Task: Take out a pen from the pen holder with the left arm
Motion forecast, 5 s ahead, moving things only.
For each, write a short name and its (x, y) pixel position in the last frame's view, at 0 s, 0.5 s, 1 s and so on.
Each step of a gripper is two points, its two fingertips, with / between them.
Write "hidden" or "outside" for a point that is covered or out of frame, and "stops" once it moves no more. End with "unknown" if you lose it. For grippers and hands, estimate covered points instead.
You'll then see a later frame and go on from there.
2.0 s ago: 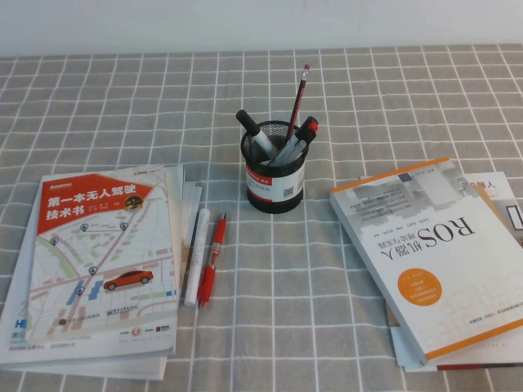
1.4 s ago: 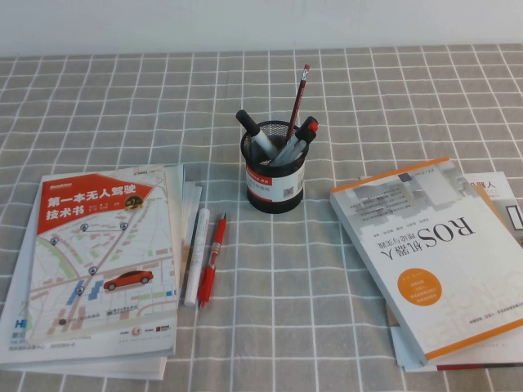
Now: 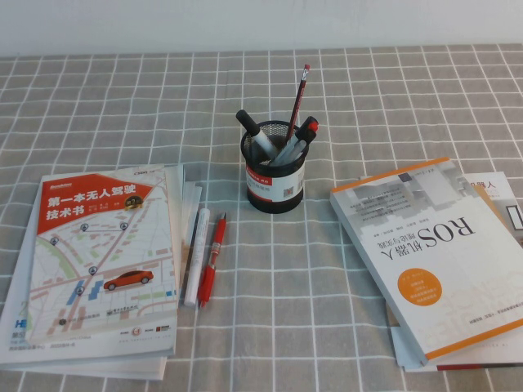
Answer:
white marker with black cap: (266, 146) (266, 146) (266, 146) (266, 146) (266, 146) (267, 146) (268, 144) (270, 143) (256, 78) (213, 118) (203, 204)
black robot gripper: outside outside outside outside (189, 133)/(144, 108) (251, 142)/(220, 107) (256, 133)/(240, 104) (261, 124)/(261, 101) (248, 56)/(255, 42) (228, 74)/(224, 58) (229, 148)/(223, 132)

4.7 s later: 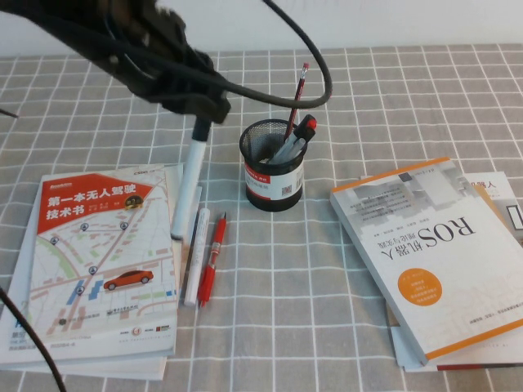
white marker with black cap: (191, 174) (212, 224) (232, 274) (231, 263) stops
black robot gripper: (221, 114)/(209, 96) (235, 171)/(232, 156) (248, 228)/(256, 217) (239, 220)/(251, 212) (231, 226)/(245, 216) (203, 237)/(212, 209) (174, 249)/(180, 203) (129, 324)/(132, 291) (99, 384)/(98, 370) (79, 380)/(71, 368) outside

